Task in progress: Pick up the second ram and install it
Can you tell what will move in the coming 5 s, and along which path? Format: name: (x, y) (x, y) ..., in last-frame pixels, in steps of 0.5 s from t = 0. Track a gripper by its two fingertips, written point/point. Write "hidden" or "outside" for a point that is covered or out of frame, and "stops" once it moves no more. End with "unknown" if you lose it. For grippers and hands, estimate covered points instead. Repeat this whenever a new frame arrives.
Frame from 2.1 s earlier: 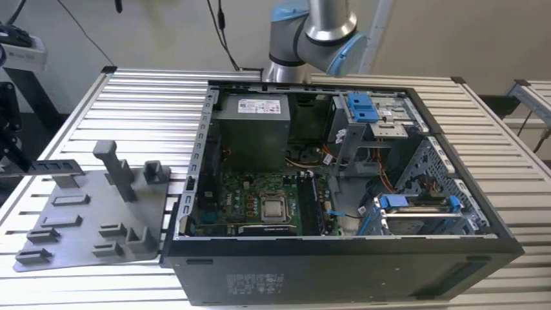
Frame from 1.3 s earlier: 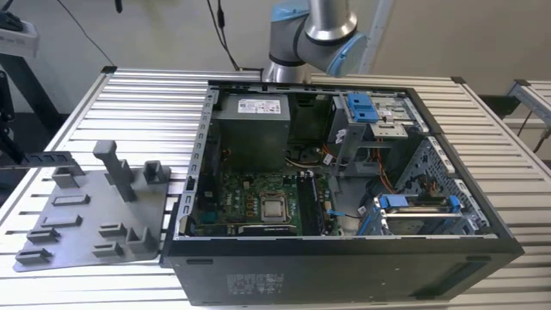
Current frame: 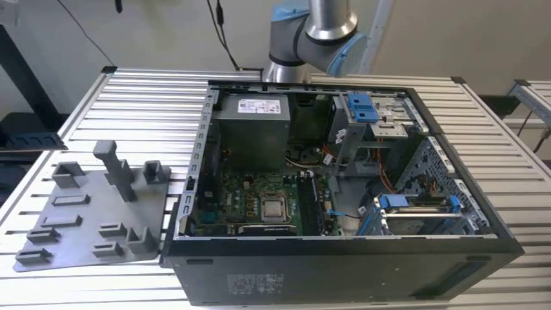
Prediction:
RAM stick: (2, 142) (1, 138) (0, 134) (0, 132) (0, 130) (2, 129) (6, 129) (10, 129) (18, 129) (28, 129) (36, 129)
gripper: (2, 145)/(0, 148) outside outside outside outside outside outside (7, 132)/(5, 135) (17, 132)/(16, 135) (28, 132)/(26, 134) (35, 132)/(34, 134)

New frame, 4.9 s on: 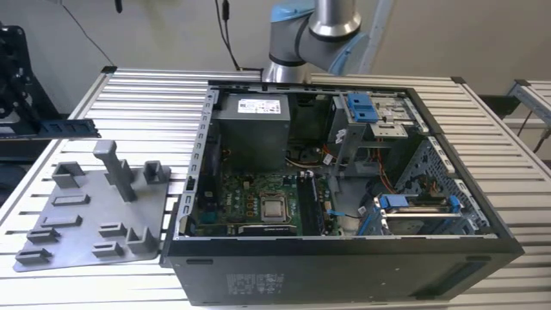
RAM stick: (34, 129) (41, 130) (46, 130) (49, 130) (52, 130) (55, 130) (57, 130) (61, 130) (65, 130) (68, 130) (72, 130)
gripper: (34, 132)/(32, 134) (41, 132)/(40, 134) (46, 132)/(45, 134) (49, 132)/(48, 134) (51, 132)/(49, 134) (53, 132)/(52, 134) (57, 132)/(56, 134) (61, 132)/(59, 134) (64, 132)/(63, 134) (68, 132)/(67, 134) (72, 132)/(71, 134)

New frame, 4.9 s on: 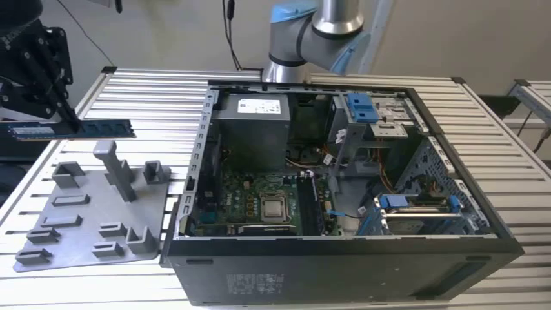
RAM stick: (71, 130) (74, 130) (77, 130) (80, 130) (83, 130) (86, 130) (88, 130) (91, 130) (94, 130) (98, 130) (106, 130)
gripper: (71, 132)/(70, 134) (75, 132)/(74, 134) (78, 131)/(77, 134) (81, 131)/(80, 134) (85, 131)/(84, 134) (88, 131)/(87, 134) (90, 131)/(89, 134) (93, 131)/(92, 134) (95, 131)/(94, 134) (99, 131)/(98, 134) (107, 131)/(106, 134)

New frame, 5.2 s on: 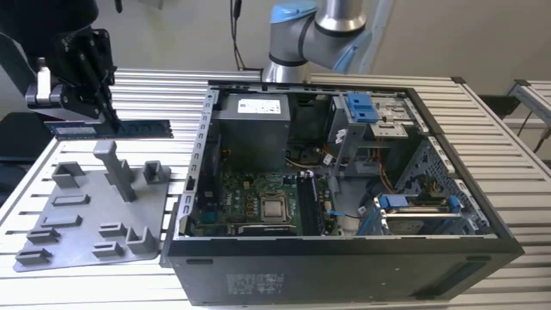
RAM stick: (109, 130) (120, 130) (129, 130) (137, 130) (144, 130) (151, 130) (158, 130) (164, 130) (170, 130) (176, 130) (182, 130)
gripper: (111, 131)/(110, 134) (122, 131)/(121, 134) (131, 131)/(130, 134) (138, 131)/(138, 134) (146, 131)/(145, 134) (153, 131)/(152, 133) (160, 131)/(159, 133) (166, 131)/(166, 133) (172, 131)/(172, 133) (178, 131)/(177, 133) (183, 131)/(183, 133)

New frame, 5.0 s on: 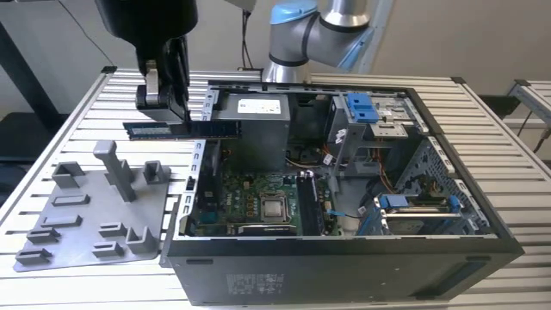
RAM stick: (182, 130) (189, 130) (195, 131) (200, 131) (205, 131) (214, 131) (222, 131) (231, 131) (242, 131) (255, 131) (267, 131)
gripper: (183, 131)/(183, 133) (189, 131)/(189, 133) (195, 131)/(194, 133) (200, 131)/(200, 133) (205, 131)/(205, 133) (213, 131)/(213, 133) (223, 131)/(223, 133) (231, 130)/(231, 133) (243, 130)/(243, 133) (255, 130)/(255, 133) (266, 130)/(267, 133)

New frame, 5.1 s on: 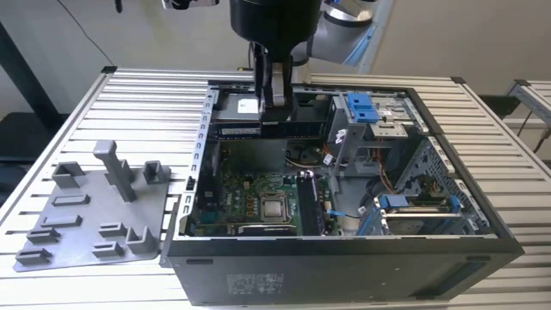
RAM stick: (269, 131) (280, 131) (290, 131) (297, 131) (304, 131) (307, 131) (308, 131) (310, 131) (315, 131) (319, 131) (321, 131)
gripper: (269, 130)/(269, 133) (279, 130)/(279, 133) (289, 130)/(289, 132) (297, 130)/(297, 132) (303, 130)/(303, 132) (304, 130)/(305, 132) (305, 130)/(305, 132) (307, 130)/(307, 132) (313, 130)/(313, 132) (318, 130)/(319, 132) (319, 130)/(319, 132)

